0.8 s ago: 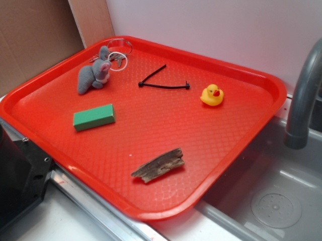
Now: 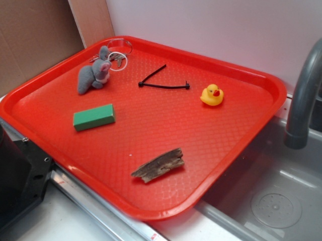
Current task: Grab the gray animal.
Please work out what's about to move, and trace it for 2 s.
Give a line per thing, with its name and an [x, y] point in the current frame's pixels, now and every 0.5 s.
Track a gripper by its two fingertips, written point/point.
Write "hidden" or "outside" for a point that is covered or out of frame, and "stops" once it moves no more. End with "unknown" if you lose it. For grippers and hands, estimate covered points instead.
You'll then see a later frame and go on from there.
robot's right gripper: outside outside/[123, 15] [111, 52]/[106, 70] [101, 69]/[97, 86] [97, 75]/[96, 87]

